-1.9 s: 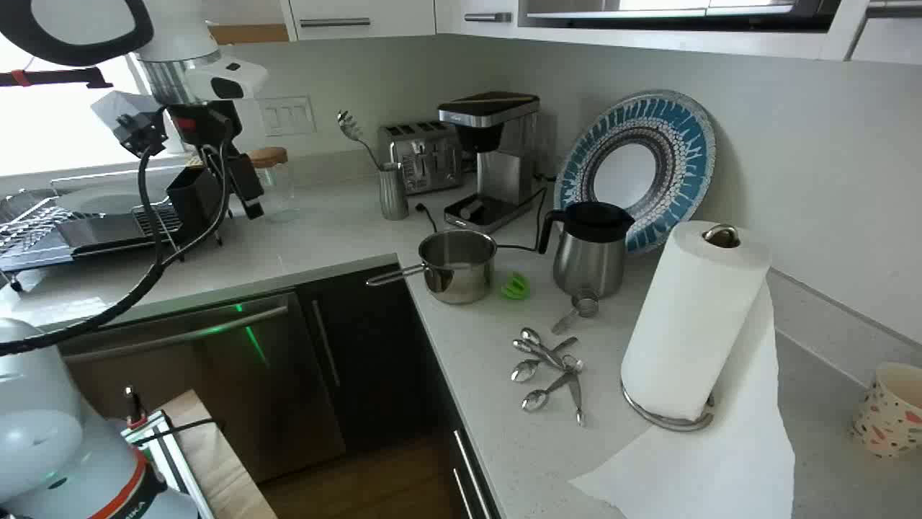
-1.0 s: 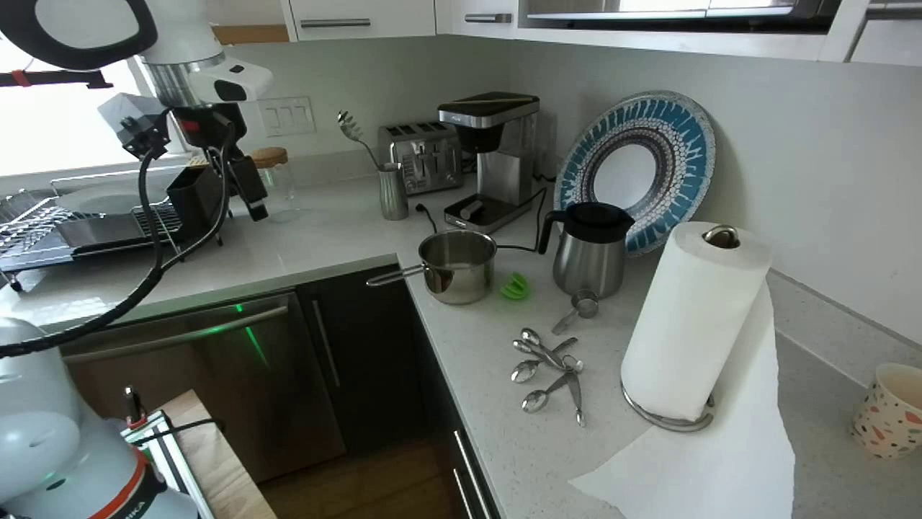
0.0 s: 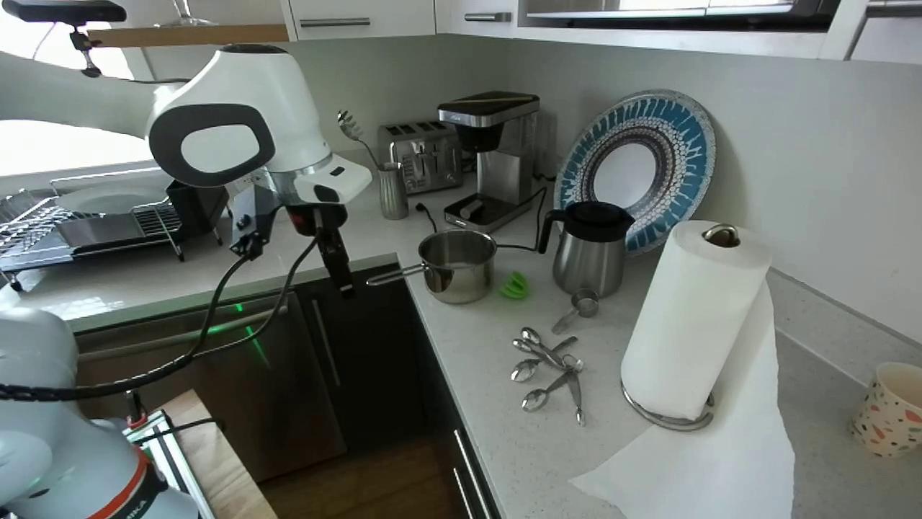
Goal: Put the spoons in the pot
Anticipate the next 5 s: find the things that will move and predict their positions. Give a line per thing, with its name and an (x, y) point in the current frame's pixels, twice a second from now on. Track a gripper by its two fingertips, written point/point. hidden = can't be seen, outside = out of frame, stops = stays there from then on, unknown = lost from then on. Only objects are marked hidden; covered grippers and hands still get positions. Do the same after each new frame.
gripper: (352, 298)/(342, 269) (420, 357)/(415, 323) (441, 413)/(444, 372) (466, 421)/(453, 377) (495, 445)/(475, 399) (507, 401)/(476, 361) (538, 399)/(501, 354) (550, 411)/(514, 364) (580, 387)/(544, 345) (575, 380)/(555, 354) (575, 383)/(564, 368)

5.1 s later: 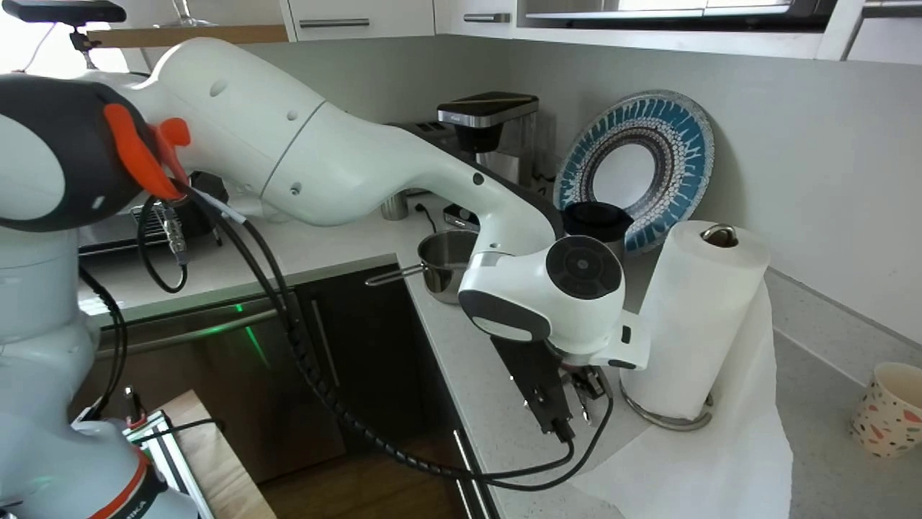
metal spoon: (552, 385) (552, 385) (552, 385) (551, 385) (550, 386) (549, 383) (565, 336) (574, 308) (565, 277) (536, 211) (513, 189)
metal spoon: hidden hidden hidden hidden hidden (542, 346) (552, 311) (559, 278) (551, 247) (524, 194) (503, 175)
metal spoon: (579, 391) (582, 389) (581, 389) (580, 389) (577, 388) (573, 383) (583, 336) (589, 310) (572, 279) (539, 213) (516, 191)
gripper: (576, 383)/(565, 367) (583, 378)/(568, 357) (581, 367)/(573, 355) (581, 371)/(570, 355) (577, 367)/(576, 366) (572, 362)/(572, 361) (593, 308)/(592, 307) (596, 252)/(595, 252) (588, 236)/(587, 236) (551, 161)/(550, 161) (515, 134)/(514, 134)

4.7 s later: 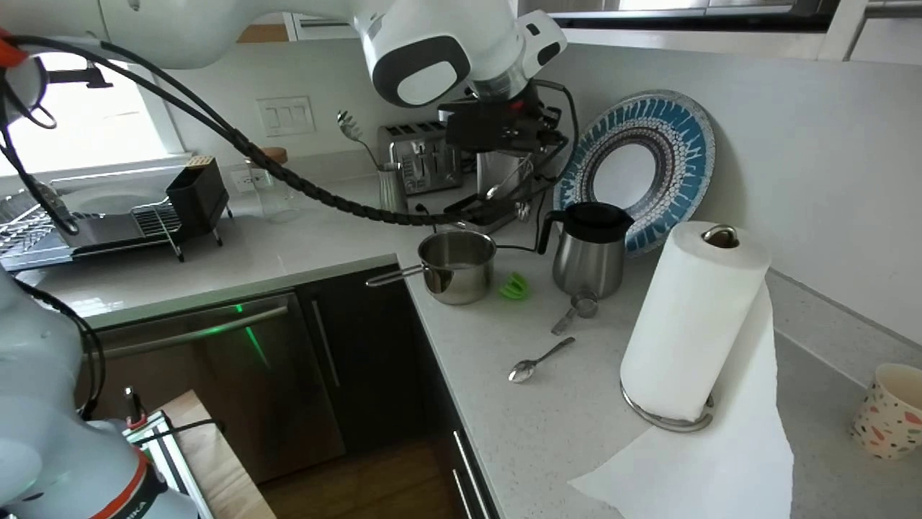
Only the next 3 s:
metal spoon: (524, 187) (508, 190) (491, 193) (469, 211) (460, 225) (457, 251) (457, 268)
metal spoon: (513, 174) (498, 176) (484, 177) (457, 190) (447, 209) (449, 240) hidden
metal spoon: (527, 189) (510, 192) (493, 195) (473, 214) (461, 226) (464, 252) hidden
gripper: (534, 146)/(533, 146) (515, 135)/(514, 135) (503, 150)/(502, 150) (477, 161)/(476, 161) (462, 182)/(462, 182) (468, 210)/(467, 210) (479, 222)/(463, 218)

